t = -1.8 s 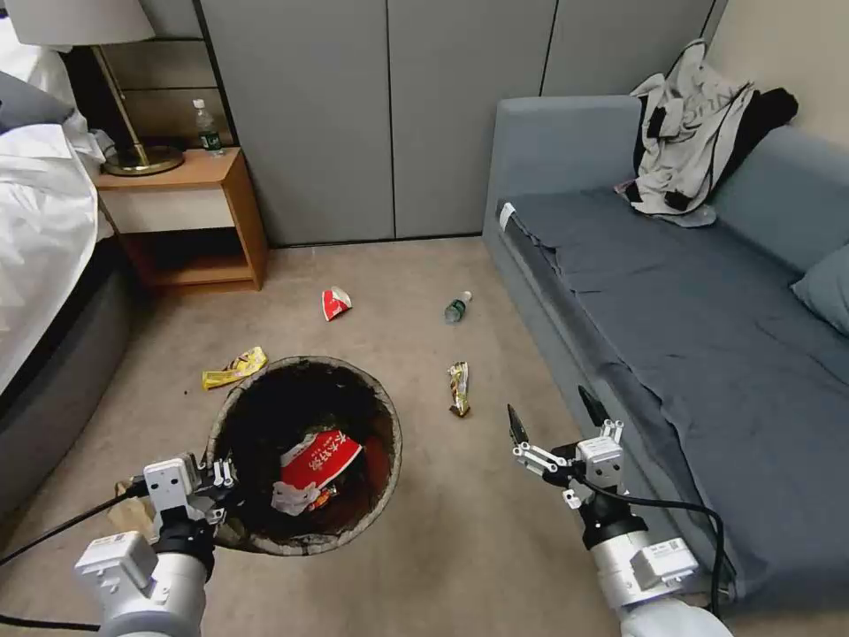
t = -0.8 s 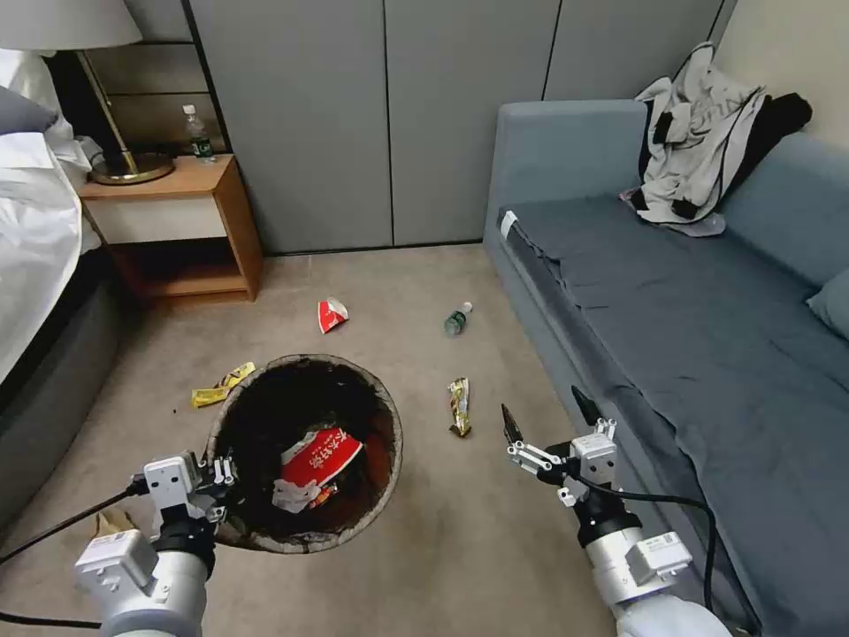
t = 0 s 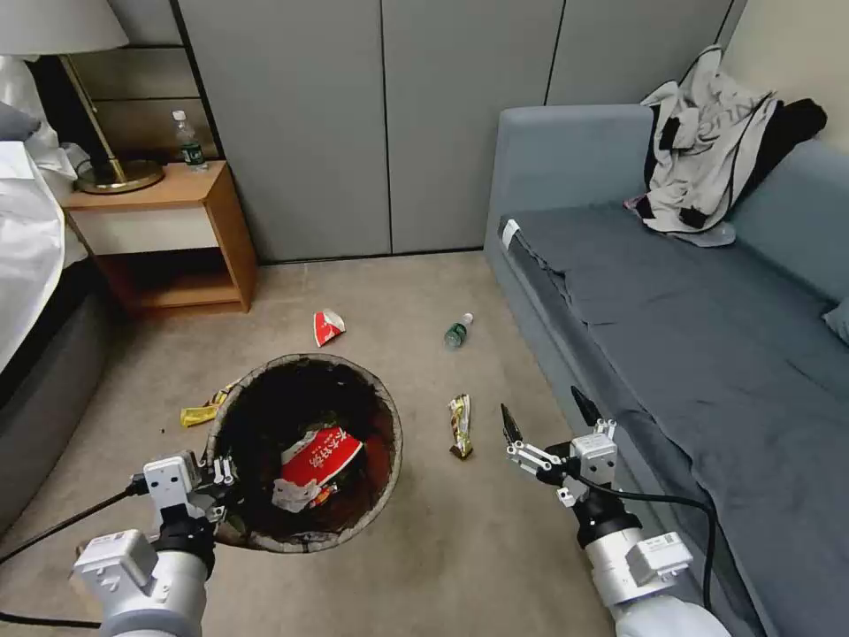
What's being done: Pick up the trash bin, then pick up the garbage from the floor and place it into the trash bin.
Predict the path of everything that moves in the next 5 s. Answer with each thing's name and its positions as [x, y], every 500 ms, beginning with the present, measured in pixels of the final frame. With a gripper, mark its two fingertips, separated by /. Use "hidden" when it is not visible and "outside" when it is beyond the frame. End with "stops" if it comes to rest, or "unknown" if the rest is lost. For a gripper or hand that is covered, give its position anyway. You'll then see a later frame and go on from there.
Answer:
gold snack wrapper: [460, 426] [462, 443] [464, 462] [464, 470] stops
plastic bottle with green label: [459, 332] [459, 342] [460, 354] stops
robot's right gripper: [571, 390]/[502, 406] [570, 390]/[502, 406] [566, 391]/[498, 408] [555, 399]/[492, 415] [535, 413]/[484, 425] [516, 433]/[470, 440] [500, 443]/[456, 448] [491, 452]/[448, 456] [483, 460]/[442, 461] stops

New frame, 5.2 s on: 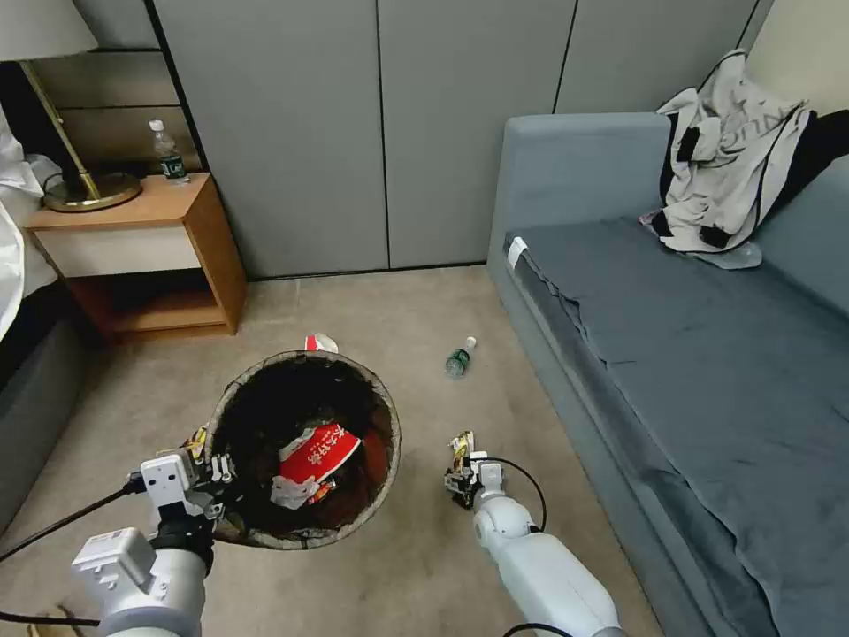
gold snack wrapper: [464, 470] [468, 465] [477, 444] [484, 401] [456, 344] [396, 348] [337, 401] [307, 422] [297, 421] [288, 423] [286, 453]
robot's right gripper: [487, 465]/[447, 468] [481, 465]/[456, 467] [472, 466]/[469, 466] [485, 415]/[485, 415] [472, 361]/[472, 361] [398, 370]/[398, 370] [338, 441]/[338, 441] [319, 454]/[319, 454] [303, 447]/[303, 447] [309, 439]/[295, 454] [319, 421]/[276, 465]

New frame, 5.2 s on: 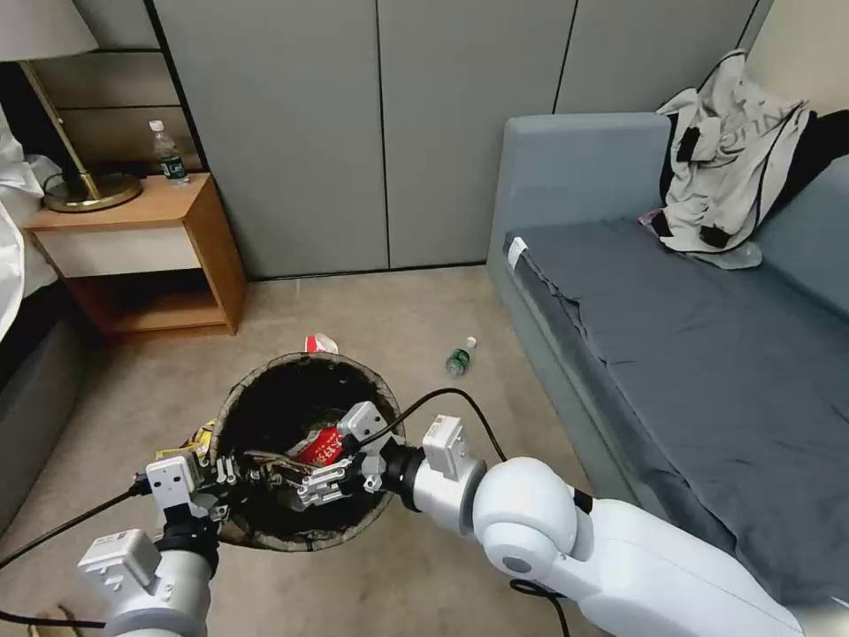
plastic bottle with green label: [460, 358] [460, 358] [460, 358] [460, 358] [461, 359] [461, 365] [462, 370] [463, 377] [466, 392] [468, 407] [470, 425]
robot's right gripper: [326, 414]/[274, 469] [330, 391]/[274, 448] [403, 338]/[347, 386] [489, 322]/[429, 353] [552, 356]/[489, 371] [586, 374]/[519, 385] [585, 375]/[519, 386] [583, 376]/[517, 386] [578, 376]/[512, 387] stops

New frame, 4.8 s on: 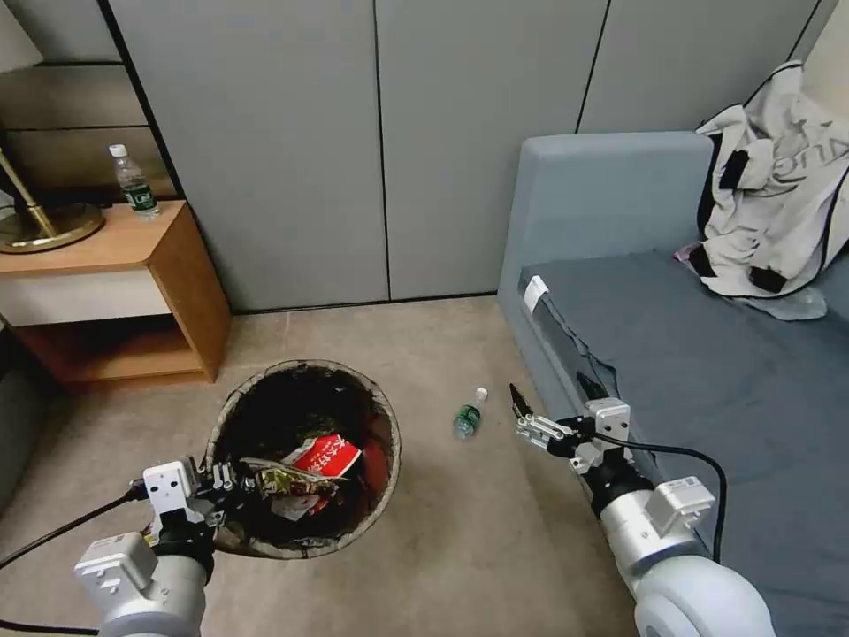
plastic bottle with green label: [470, 415] [472, 437] [475, 457] [478, 474] [479, 484] stops
robot's right gripper: [576, 375]/[510, 386] [574, 375]/[509, 385] [573, 375]/[508, 385] [572, 374]/[507, 385] [553, 405]/[489, 415] [529, 433]/[472, 438] [520, 435]/[468, 431] [517, 445]/[469, 439] [514, 461]/[468, 451] [507, 467]/[464, 457] [502, 472]/[458, 462]

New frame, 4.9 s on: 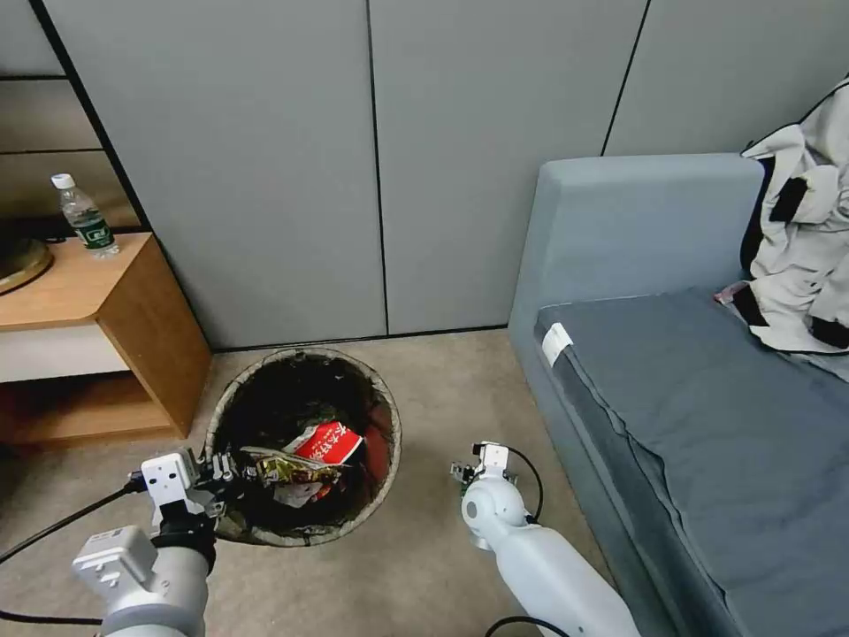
plastic bottle with green label: [479, 484] hidden [479, 484] [479, 484] [482, 480] [498, 424] [491, 361] [429, 342] [361, 368] [322, 398] [303, 411]
robot's right gripper: [504, 471]/[461, 461] [496, 477]/[453, 468] [499, 484]/[458, 474] [499, 489]/[458, 478] [490, 485]/[470, 479] [498, 439]/[488, 438] [492, 364]/[480, 366] [421, 342]/[408, 349] [361, 373]/[349, 385] [310, 405]/[297, 419] [310, 413]/[284, 441]

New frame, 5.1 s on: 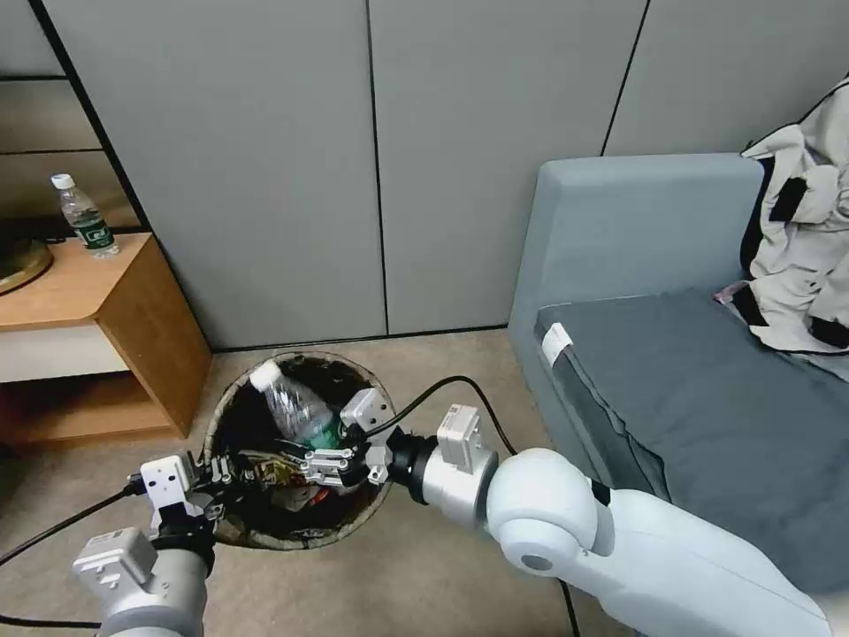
plastic bottle with green label: [300, 413] [307, 459] stops
robot's right gripper: [311, 410]/[279, 444] [324, 391]/[267, 449] [323, 382]/[265, 442] [341, 326]/[278, 384] [451, 313]/[391, 349] [524, 336]/[460, 361] [577, 362]/[504, 382] [584, 366]/[511, 386] [584, 366]/[512, 384] stops

